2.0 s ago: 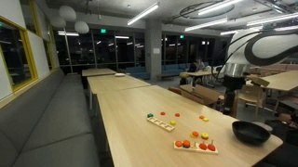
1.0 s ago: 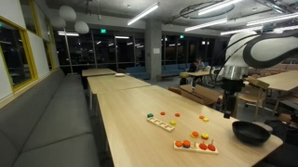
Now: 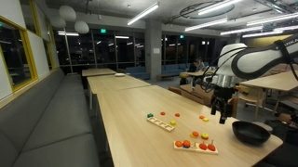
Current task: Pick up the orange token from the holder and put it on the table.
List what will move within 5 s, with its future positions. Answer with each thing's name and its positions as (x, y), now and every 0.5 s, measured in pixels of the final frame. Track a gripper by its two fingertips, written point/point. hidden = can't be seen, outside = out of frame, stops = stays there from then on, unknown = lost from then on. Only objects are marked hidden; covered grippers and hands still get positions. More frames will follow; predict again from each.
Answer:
gripper: (213, 115)/(222, 123) (212, 118)/(221, 126) (212, 119)/(221, 128) (208, 120)/(218, 129) (204, 125)/(213, 137) (202, 131)/(208, 143) (200, 136)/(203, 148) (200, 137)/(203, 149) (202, 139)/(204, 151) stops

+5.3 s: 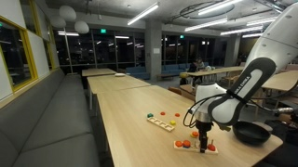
red-orange round token: (203, 147) (203, 146) (203, 145) (203, 145) (203, 145) (203, 145) (203, 145) (203, 145) (203, 145) (203, 144) (202, 139)
gripper: (201, 140)/(202, 152) (200, 143)/(201, 151) (200, 142)/(201, 150) (201, 142)/(202, 150) (201, 139)/(202, 151) (200, 139)/(202, 150) (200, 138)/(201, 150) (200, 137)/(201, 148) (200, 139)/(200, 146) (200, 140)/(200, 145) (198, 136)/(199, 141)

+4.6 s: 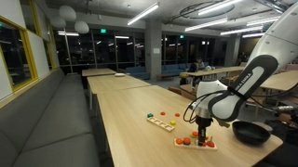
red-orange round token: (203, 144) (201, 138) (200, 131) (205, 128) (211, 131) (213, 134) (217, 134) (217, 136) (217, 138) stops
gripper: (200, 140)/(200, 145) (198, 135)/(198, 140) (198, 128)/(198, 132) (203, 125)/(203, 129) (208, 128)/(209, 132) (211, 131)/(211, 136) (214, 131)/(214, 135) (216, 132)/(215, 136) (217, 129)/(215, 138) (220, 126)/(220, 134) (222, 102)/(228, 109)

